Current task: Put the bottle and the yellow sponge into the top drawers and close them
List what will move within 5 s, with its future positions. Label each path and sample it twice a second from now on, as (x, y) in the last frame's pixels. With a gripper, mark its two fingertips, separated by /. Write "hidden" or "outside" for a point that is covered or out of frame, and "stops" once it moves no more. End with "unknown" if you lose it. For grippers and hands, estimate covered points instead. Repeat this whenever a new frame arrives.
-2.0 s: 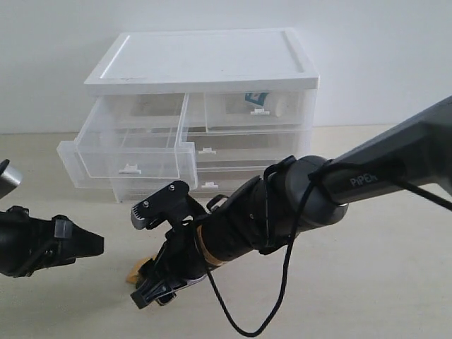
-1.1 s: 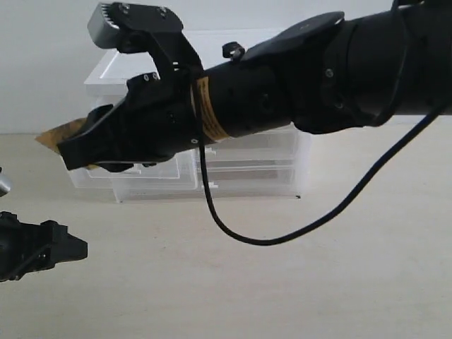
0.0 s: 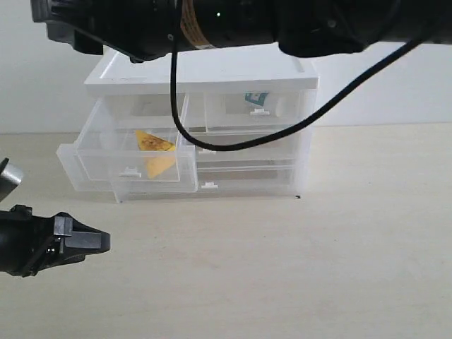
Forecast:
yellow sponge: (155, 153) (155, 153) (154, 150) (162, 125) (167, 110) stops
small clear plastic drawer: (131, 146) (131, 146) (130, 143) (143, 128) (151, 114) (153, 110) stops
robot's left gripper: (82, 253)/(109, 243) (91, 208)/(109, 200) (95, 178)/(108, 172) (93, 144)/(106, 136) (100, 138)/(112, 131) (106, 114)/(117, 106) (89, 134)/(91, 133) (82, 172)/(84, 171) (75, 242)/(76, 245) (64, 269)/(65, 274) outside
robot's right gripper: (43, 28)/(92, 34) (120, 200)/(120, 200) (175, 186)/(176, 186) (177, 131)/(178, 131) (195, 115)/(195, 115) (187, 105)/(187, 105) (185, 143)/(185, 143) (192, 156)/(192, 155) (272, 174)/(272, 173) stops

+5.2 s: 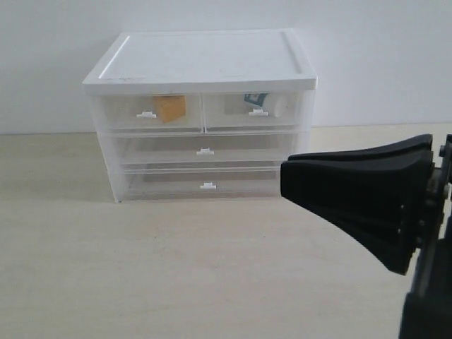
robot's right gripper: (275, 172)/(275, 172) (275, 171)/(276, 171) (275, 171)/(276, 171) (275, 171)/(276, 171) (275, 171)/(276, 171) (394, 154)/(395, 153) outside outside outside outside outside

